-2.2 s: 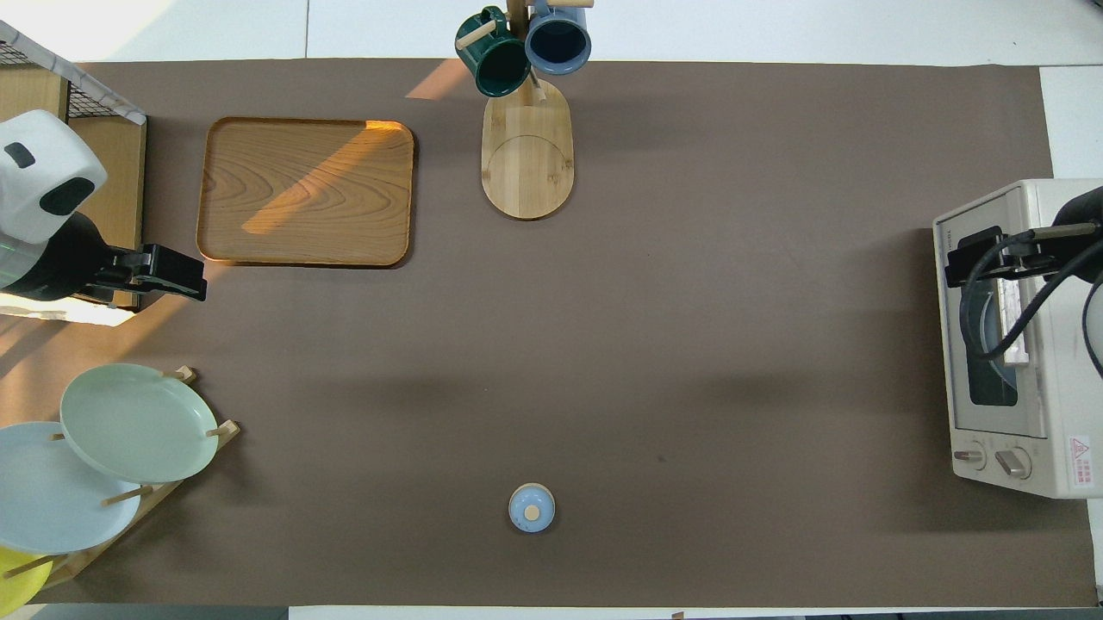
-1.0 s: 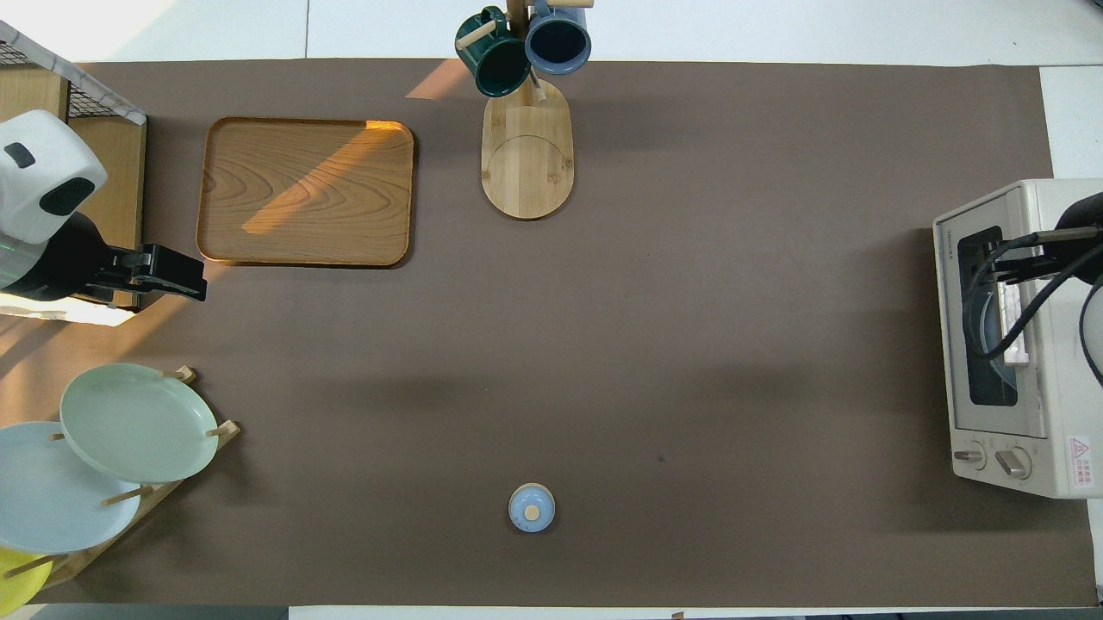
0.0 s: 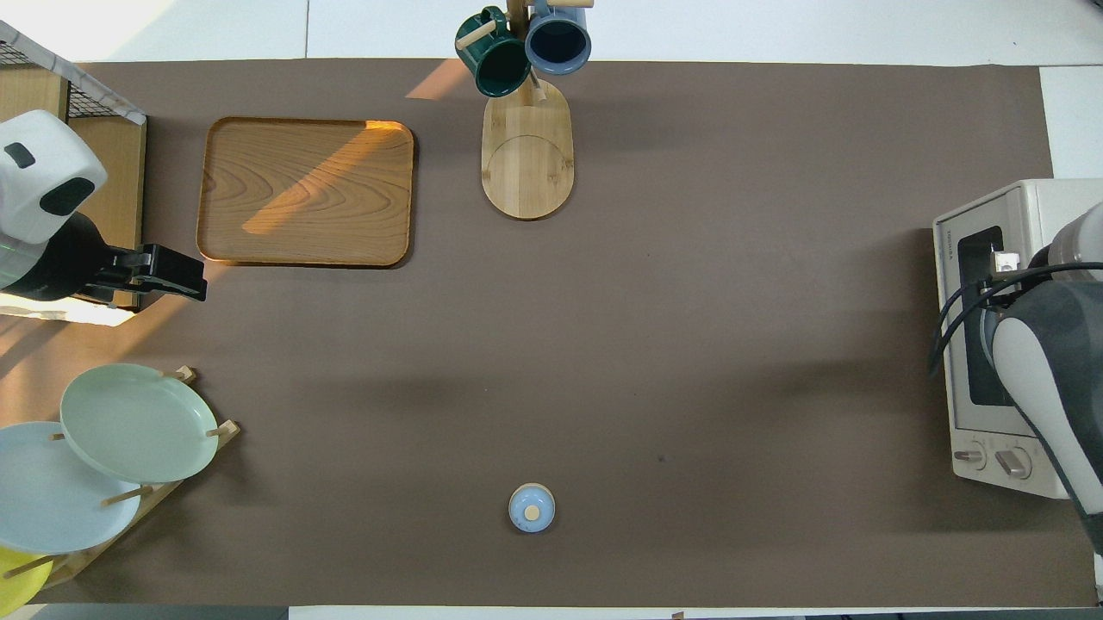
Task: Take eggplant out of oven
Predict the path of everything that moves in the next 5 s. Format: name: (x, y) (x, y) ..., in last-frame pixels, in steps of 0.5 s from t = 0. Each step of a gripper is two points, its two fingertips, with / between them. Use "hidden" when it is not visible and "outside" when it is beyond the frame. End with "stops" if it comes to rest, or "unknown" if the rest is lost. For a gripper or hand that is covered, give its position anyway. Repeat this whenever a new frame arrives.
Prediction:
toaster oven door: (991, 313) (963, 314) (936, 315) (907, 321) (893, 324) stops
light blue plate: (1000, 338) hidden hidden hidden (1000, 338) (1000, 338) hidden hidden hidden (929, 308) hidden
robot's right gripper: (1013, 305)/(1012, 305) (1010, 311)/(1009, 311) (915, 313)/(914, 313) (842, 313)/(842, 314) (824, 310)/(824, 310) (815, 286)/(811, 286) (911, 293)/(860, 293) (931, 318)/(883, 319) (910, 331)/(903, 332) (805, 321)/(803, 321) (618, 311)/(616, 312)

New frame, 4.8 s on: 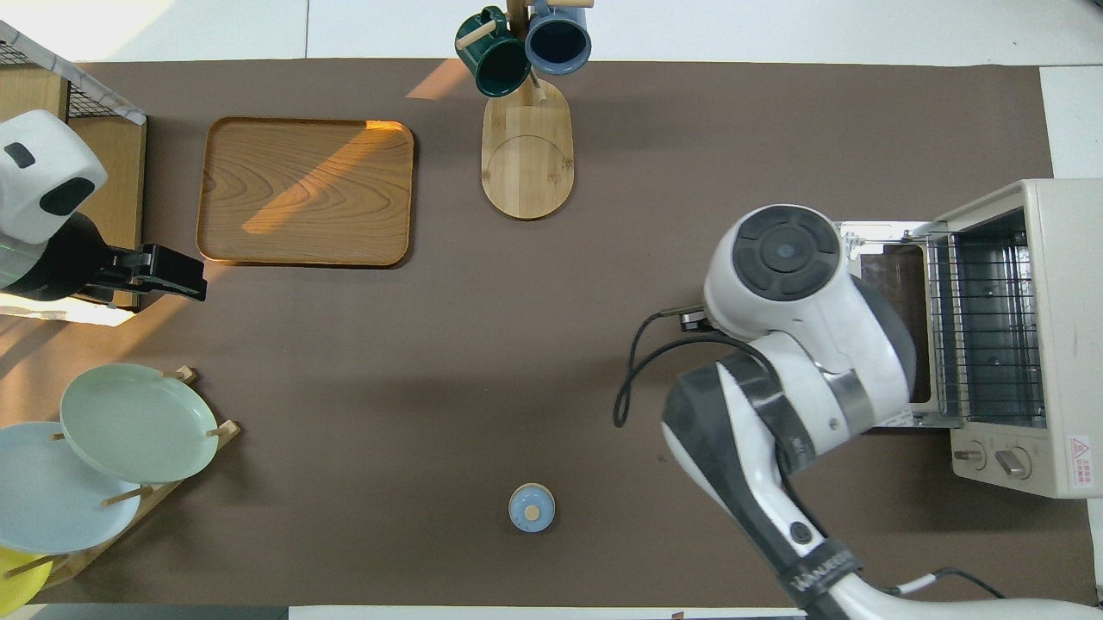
toaster oven door: (893, 324) (893, 324) (893, 324) (893, 324) (893, 324) (893, 324) (893, 324) (933, 319) (974, 314) (988, 313) (991, 313)
light blue plate: hidden (591, 317) (542, 332) (531, 338) stops
purple eggplant: hidden (601, 325) (562, 331) (548, 336) hidden (531, 334) stops
robot's left gripper: (195, 288)/(107, 290) (195, 288)/(107, 290) (195, 288)/(107, 290) (195, 288)/(107, 290) (194, 278)/(106, 280) (282, 275)/(200, 269) (458, 276)/(391, 264) (537, 306)/(479, 286) (544, 325)/(489, 302) (552, 334)/(499, 310) (540, 331)/(512, 319)
robot's right gripper: (726, 320)/(724, 320) (542, 314)/(540, 314) (484, 326)/(483, 326) (486, 312)/(460, 306) (592, 275)/(582, 275) (779, 294)/(779, 294) (816, 316)/(815, 316) (837, 311)/(836, 311) (946, 301)/(945, 301) (1017, 301)/(1010, 301) (1041, 276)/(997, 277)

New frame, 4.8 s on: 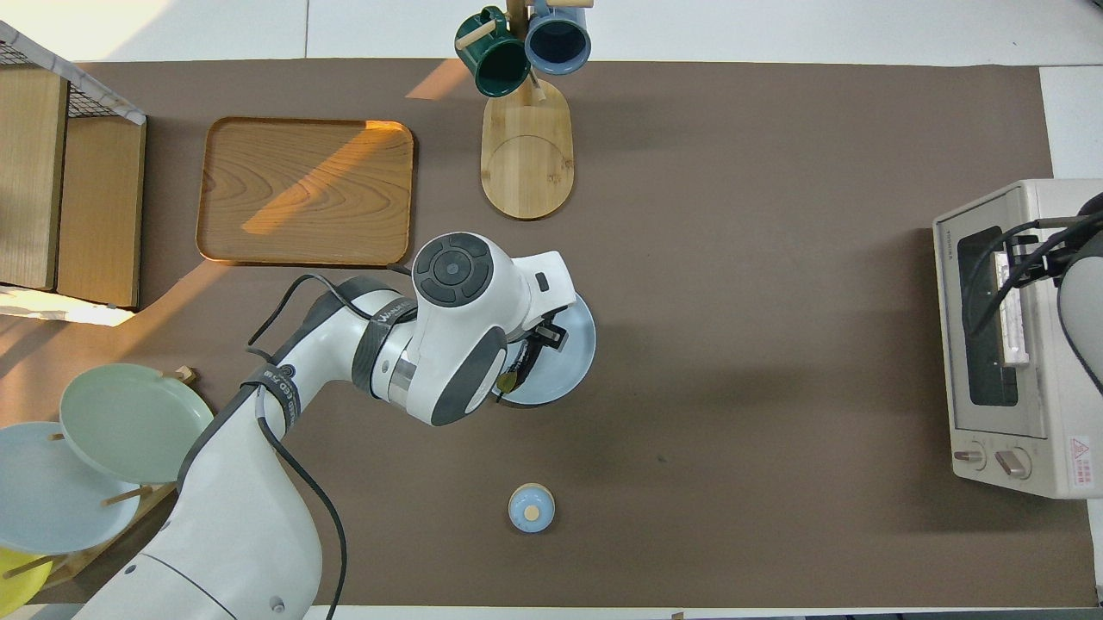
purple eggplant: (529, 334) (523, 328) (446, 275) (367, 237) (318, 224) (313, 216) stops
robot's left gripper: (548, 334)/(502, 314) (537, 330)/(519, 322) (485, 280)/(464, 275) (376, 226)/(355, 226) (333, 214)/(313, 217) (324, 205)/(305, 208) (324, 202)/(305, 205) (326, 200)/(295, 204) (312, 177)/(252, 187) (205, 182)/(129, 194) (134, 273)/(42, 285)
robot's right gripper: (1059, 274)/(1021, 275) (1055, 269)/(972, 277) (1039, 263)/(949, 276) (1047, 265)/(955, 276) (1048, 255)/(956, 267) (1030, 255)/(942, 262) stops

